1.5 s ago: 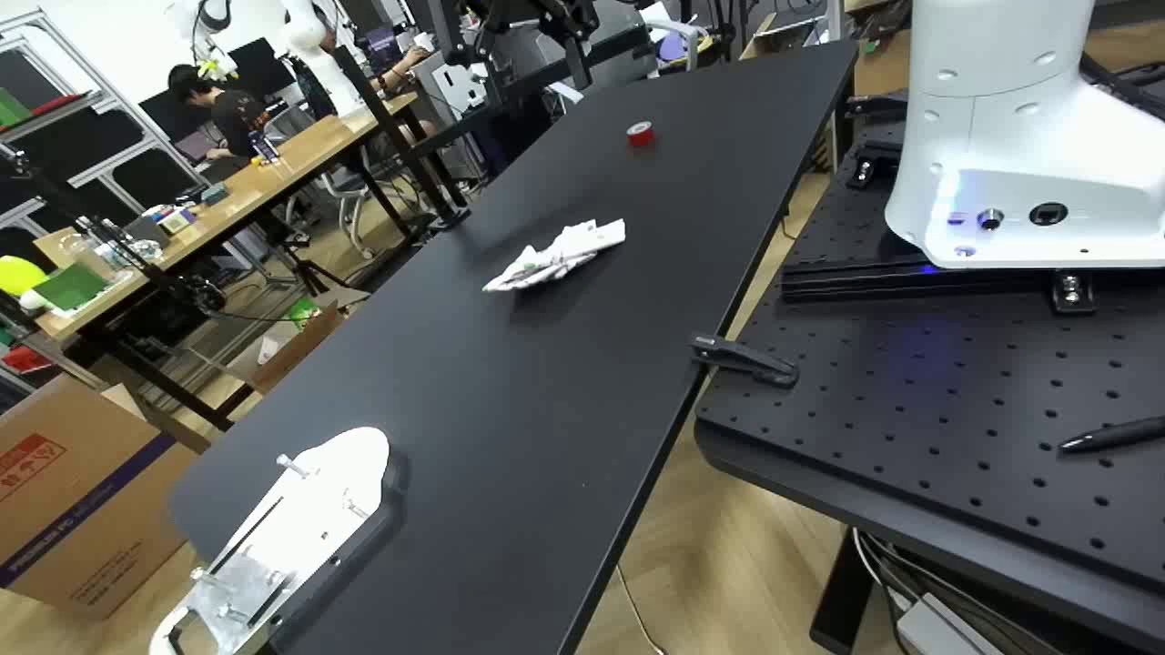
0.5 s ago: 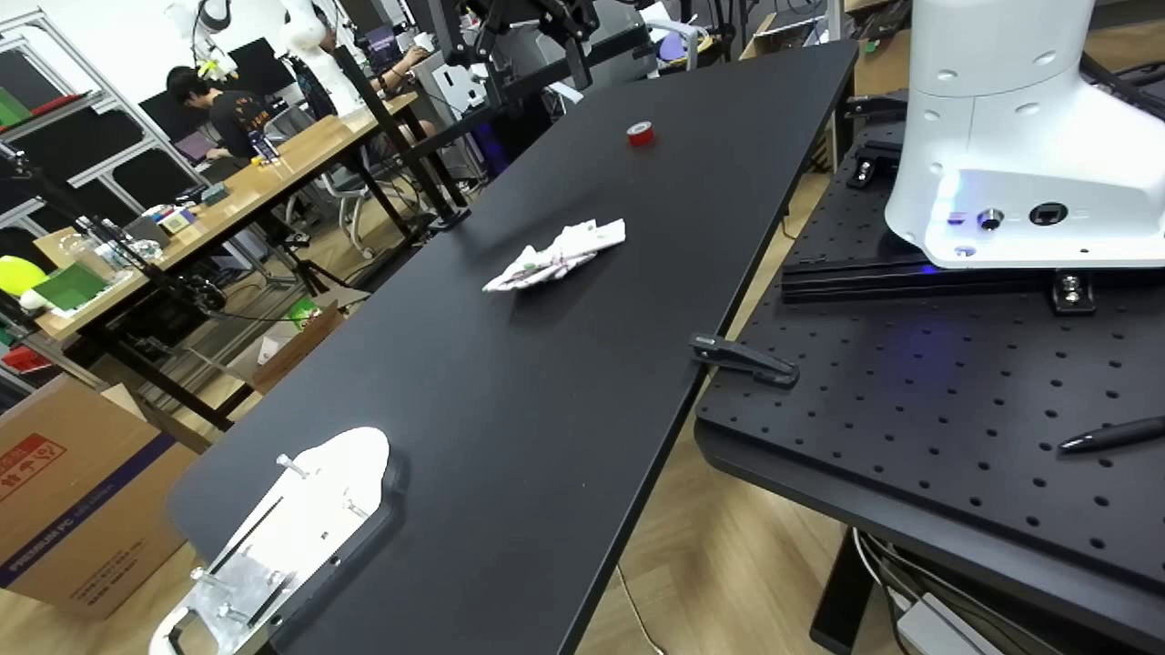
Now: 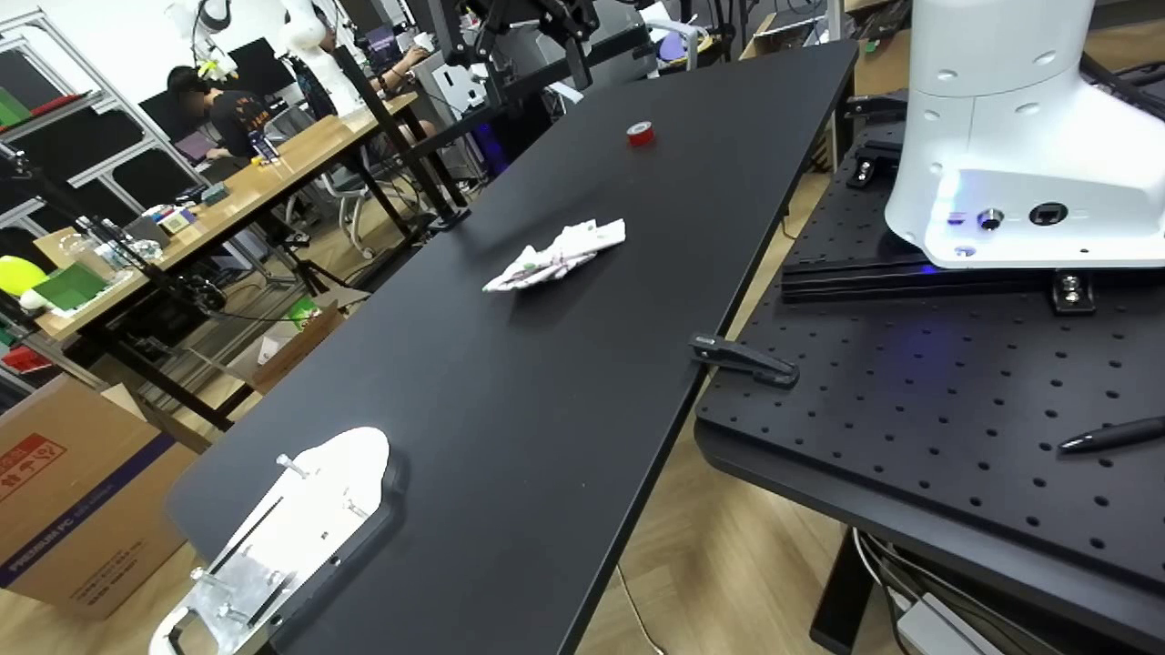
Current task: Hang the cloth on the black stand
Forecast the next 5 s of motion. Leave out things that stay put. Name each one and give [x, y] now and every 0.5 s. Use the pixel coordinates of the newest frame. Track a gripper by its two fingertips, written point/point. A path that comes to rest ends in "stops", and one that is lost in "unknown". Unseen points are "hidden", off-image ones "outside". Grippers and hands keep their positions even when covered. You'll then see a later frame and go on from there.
white patterned cloth: [555, 255] [555, 255] [555, 255] [555, 255] [555, 255] [555, 255] [555, 255] [552, 255] [537, 240] [519, 217] [468, 93]
black robot gripper: [499, 98]/[582, 84] [506, 132]/[566, 105] [512, 167]/[550, 126] [541, 208]/[560, 162] [561, 244]/[574, 197] [556, 249]/[568, 207] [553, 266]/[560, 239] [549, 266]/[553, 257] [530, 240]/[533, 233] [508, 208]/[512, 202] [462, 77]/[467, 74]

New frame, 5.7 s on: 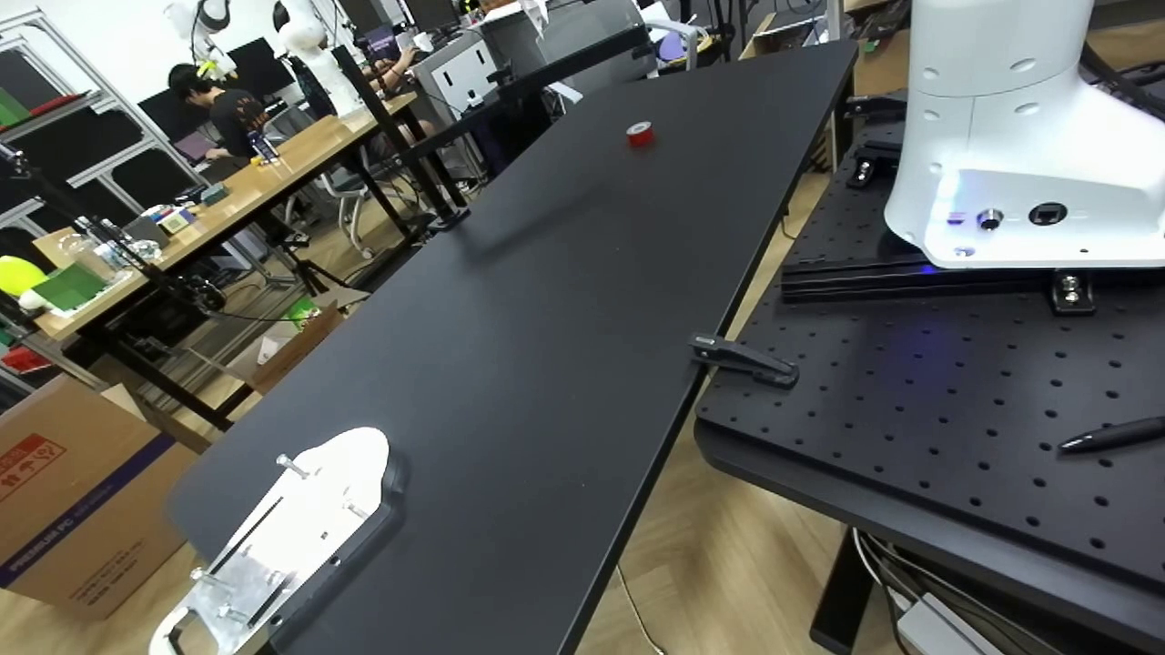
white patterned cloth: [506, 4] [567, 7] [592, 15] [612, 23] [624, 35] [627, 36] [634, 80] [652, 148] stops
black robot gripper: outside outside outside outside [608, 13]/[615, 11] [596, 29]/[630, 14] [559, 23]/[618, 4] [550, 24]/[605, 0] [586, 30]/[616, 0] [593, 30]/[617, 0] outside

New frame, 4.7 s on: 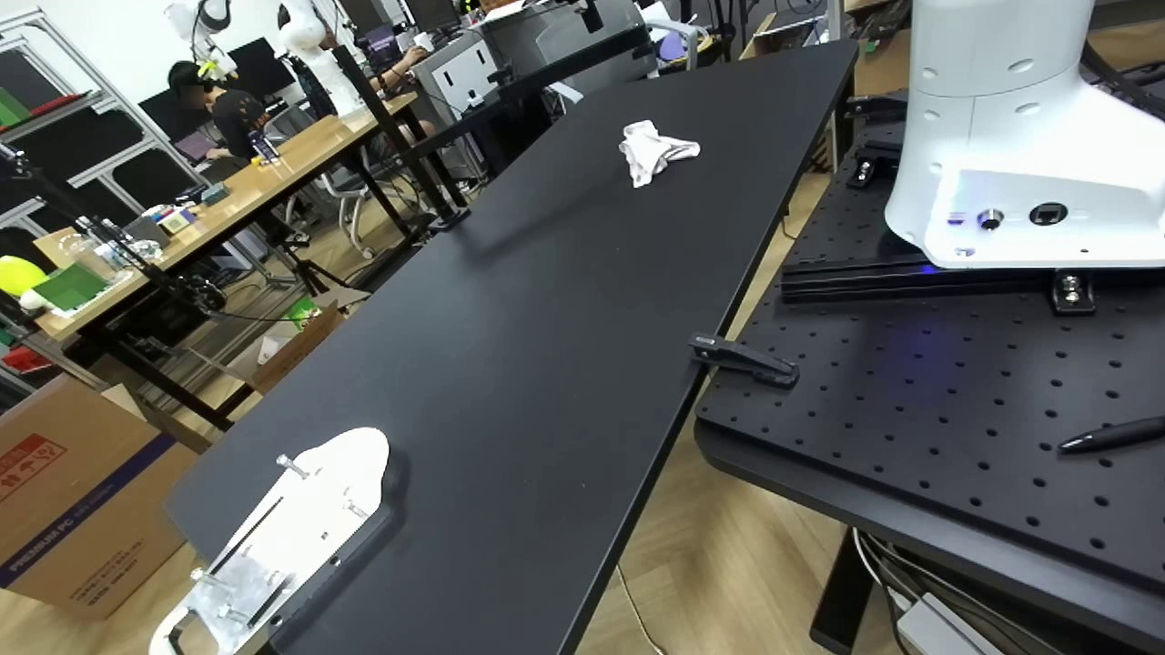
black robot gripper: [593, 29]/[617, 0] outside outside outside outside [603, 23]/[652, 13] [605, 49]/[661, 38] [612, 72]/[668, 60] [619, 94]/[674, 82] [621, 112]/[668, 101] [621, 128]/[658, 120]

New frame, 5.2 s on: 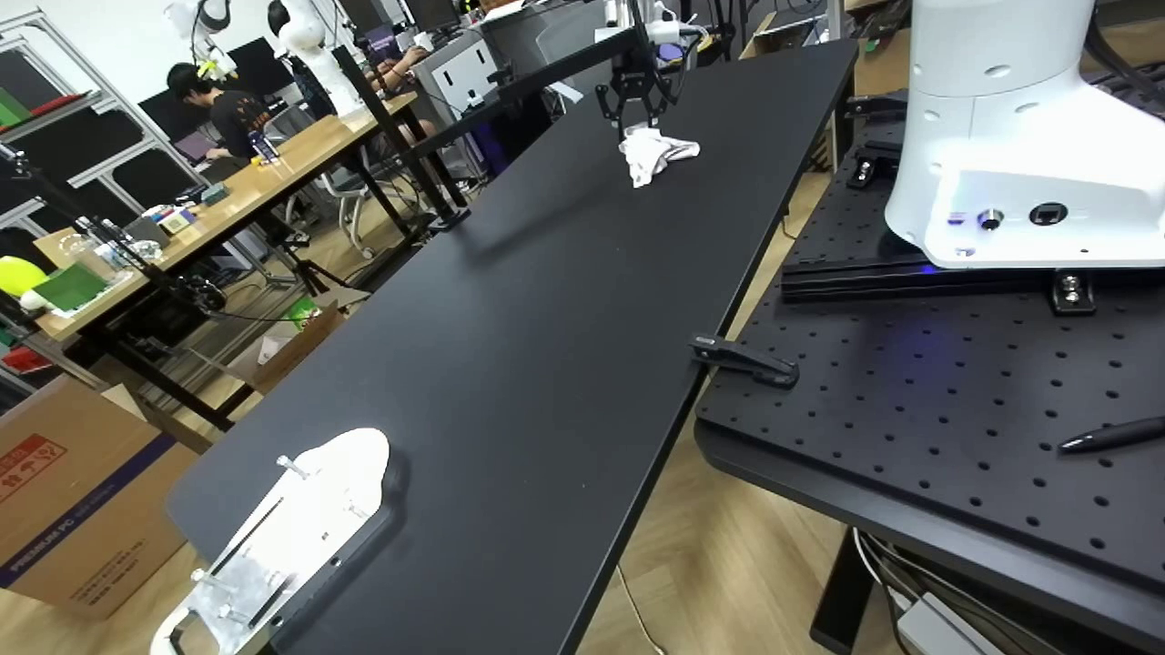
white patterned cloth: [653, 153] [642, 142] [630, 131] [614, 111] [603, 93] [614, 86] [594, 86] [573, 80] [565, 78] [573, 87] [584, 94]
black robot gripper: [621, 135]/[653, 127] [610, 106]/[630, 102] [599, 78]/[606, 76] outside outside outside outside [526, 13]/[534, 9] [534, 21]/[541, 17] [566, 45]/[573, 41] [605, 78]/[612, 74]

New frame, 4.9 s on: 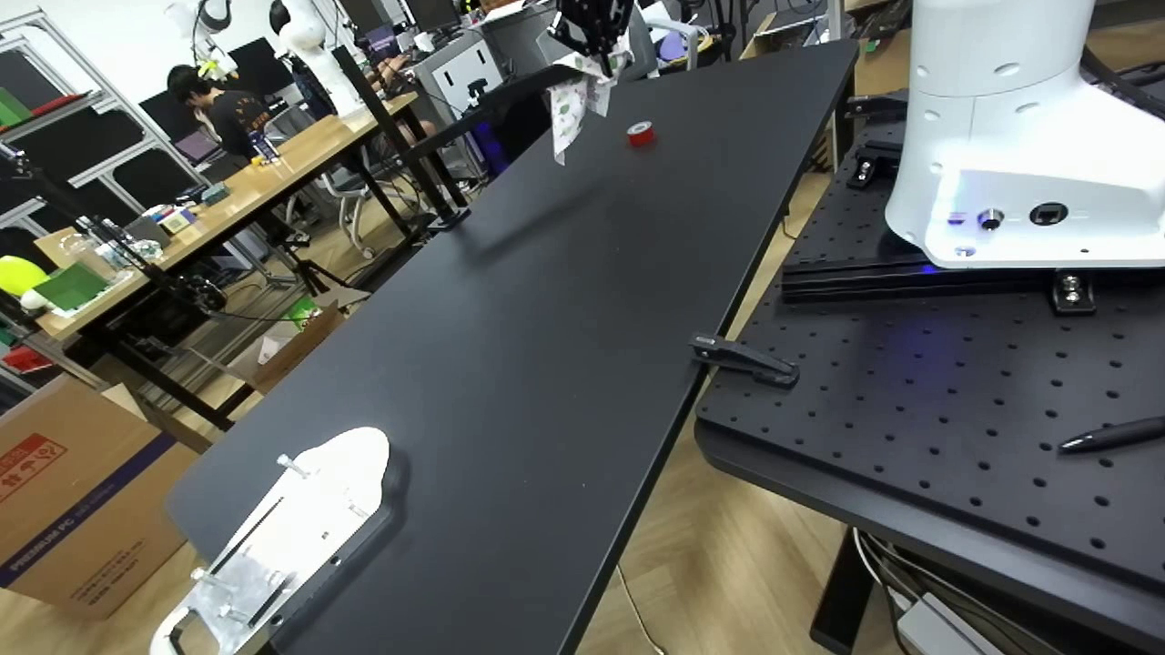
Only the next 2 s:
white patterned cloth: [581, 95] [603, 88] [633, 98] [635, 107] [639, 109]
black robot gripper: [603, 75]/[610, 71] [618, 101]/[626, 97] [626, 124]/[643, 114] [610, 141]/[646, 112] [603, 156]/[644, 113]

